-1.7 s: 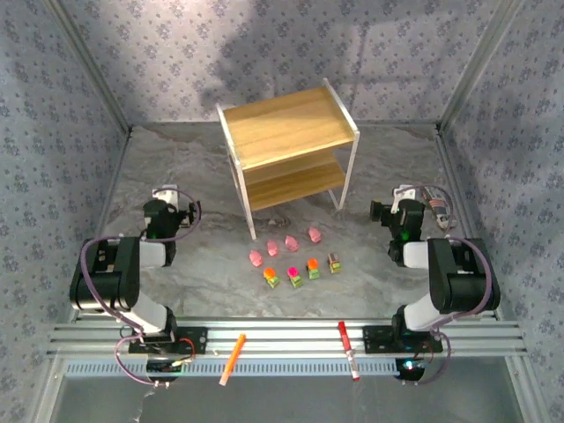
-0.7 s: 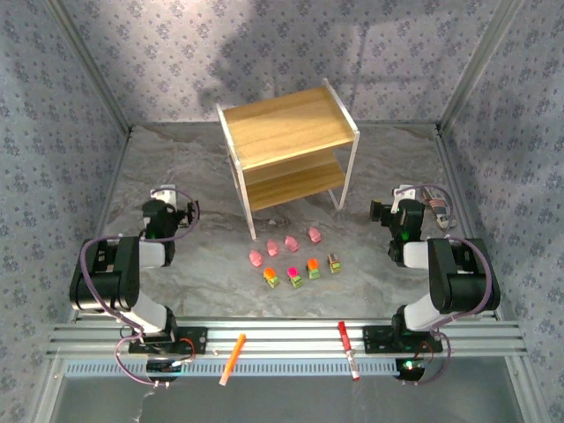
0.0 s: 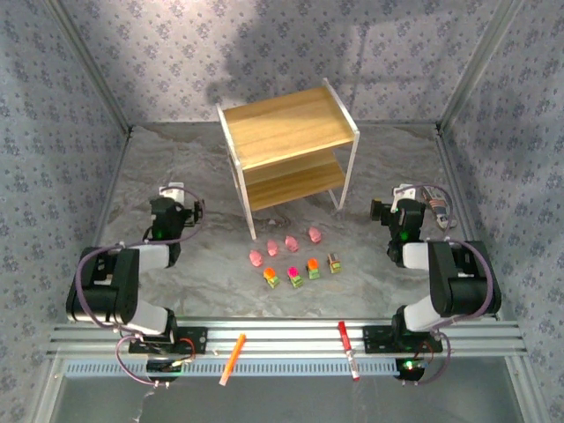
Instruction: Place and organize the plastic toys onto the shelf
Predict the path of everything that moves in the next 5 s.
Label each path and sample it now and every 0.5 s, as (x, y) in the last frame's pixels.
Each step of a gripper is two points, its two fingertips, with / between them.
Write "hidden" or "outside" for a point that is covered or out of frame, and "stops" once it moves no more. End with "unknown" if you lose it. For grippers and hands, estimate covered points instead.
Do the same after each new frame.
robot's left gripper: (166, 200)/(196, 200) (161, 196)/(194, 192) (166, 204)/(198, 193) (184, 219)/(217, 214) (198, 239)/(231, 240) (218, 251)/(250, 256) stops
robot's right gripper: (380, 200)/(411, 202) (388, 198)/(420, 205) (402, 199)/(433, 217) (367, 223)/(403, 229) (349, 243)/(385, 243) (342, 253)/(368, 251) (332, 267)/(352, 264) (331, 268)/(351, 265) (326, 268)/(346, 265) (326, 269)/(344, 266) (328, 272)/(344, 269)

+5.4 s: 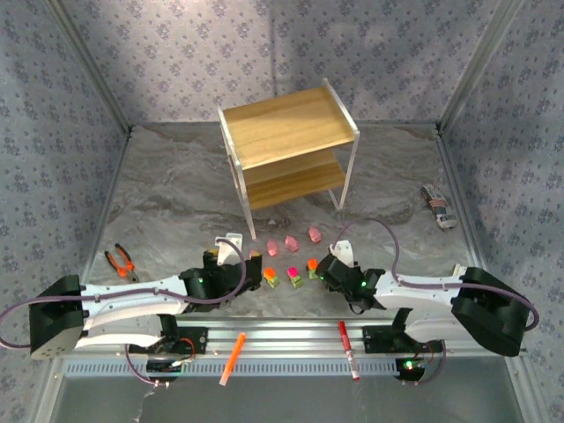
robot's left gripper: (221, 252)/(253, 255) (220, 252)/(253, 255) (220, 253)/(252, 255) (220, 254)/(252, 257) (219, 253)/(252, 256) (233, 252)/(262, 260) (230, 260)/(256, 273) (232, 272)/(257, 288) (242, 278)/(264, 299) (239, 273)/(263, 296) (236, 269)/(261, 291)
robot's right gripper: (328, 270)/(344, 267) (327, 267)/(341, 264) (327, 267)/(341, 264) (329, 267)/(341, 265) (332, 267)/(340, 266) (335, 265)/(342, 263) (335, 259)/(342, 258) (335, 254)/(342, 252) (333, 242)/(341, 240) (330, 230)/(337, 228) (326, 214)/(334, 212)

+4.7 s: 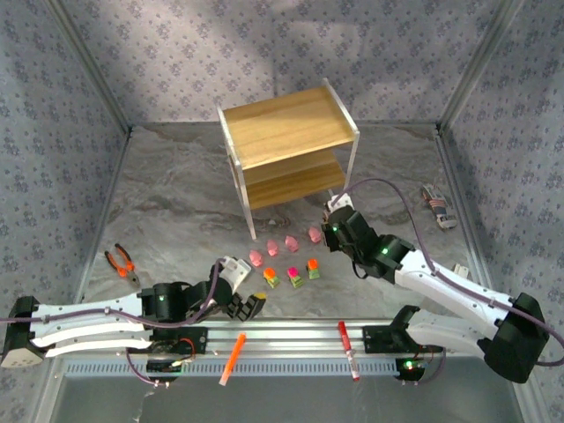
green toy truck with brown top: (329, 219) (327, 202) (326, 189) (326, 180) (325, 175) stops
robot's right gripper: (328, 225)/(335, 222) (325, 208)/(332, 206) (325, 196)/(332, 194) (324, 187)/(331, 185) (323, 179)/(331, 178) (324, 181)/(331, 179) (324, 181)/(331, 179) (323, 179)/(330, 177) (320, 180)/(332, 177) (322, 178)/(336, 175) (323, 185)/(338, 181)

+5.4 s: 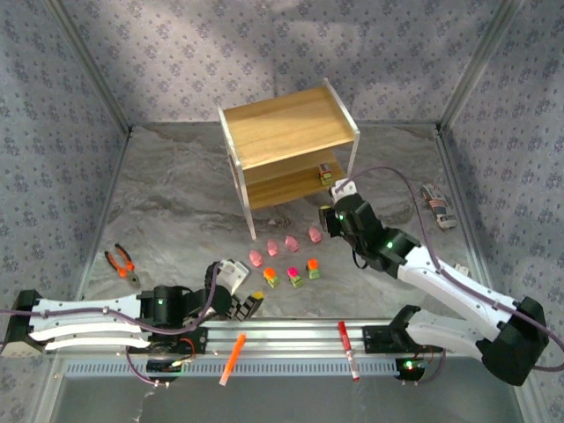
robot's right gripper: (324, 208)/(340, 204) (319, 251)/(334, 246) (318, 274)/(333, 270) (312, 279)/(327, 275) (311, 278)/(328, 275) (308, 276)/(322, 273) (309, 274)/(322, 272) (309, 272)/(320, 270) (306, 271)/(320, 268) (306, 269)/(318, 266) (308, 267)/(316, 265)

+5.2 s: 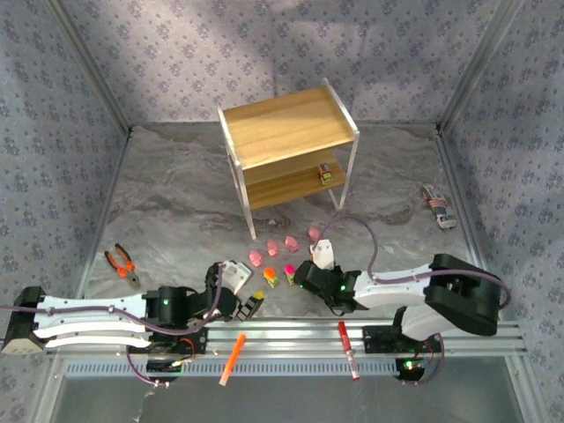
green toy truck with orange top: (315, 262) (319, 254) (317, 222) (314, 196) (310, 184) (307, 180) stops
robot's right gripper: (312, 265)/(320, 263) (317, 255)/(325, 254) (316, 226)/(324, 224) (311, 201)/(319, 199) (308, 188)/(315, 186) (305, 181)/(313, 180) (303, 181)/(311, 179) (304, 182)/(311, 180) stops

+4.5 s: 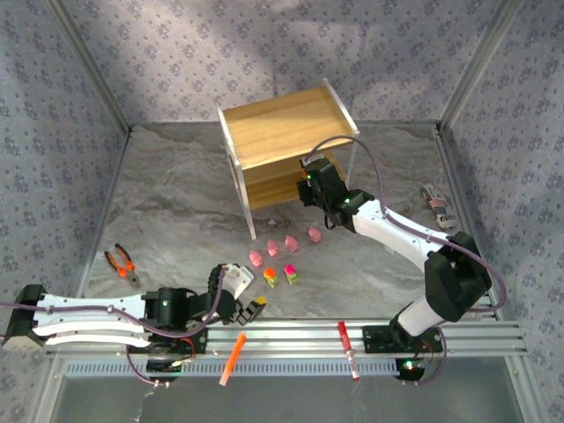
robot's right gripper: (304, 183)/(314, 180) (303, 184)/(315, 180) (304, 182)/(317, 178) (307, 183)/(320, 179) (311, 192)/(324, 188) (312, 214)/(326, 208) (307, 240)/(332, 228) (308, 249)/(337, 236) (308, 262)/(336, 251) (302, 277)/(323, 268) (292, 285)/(314, 276)

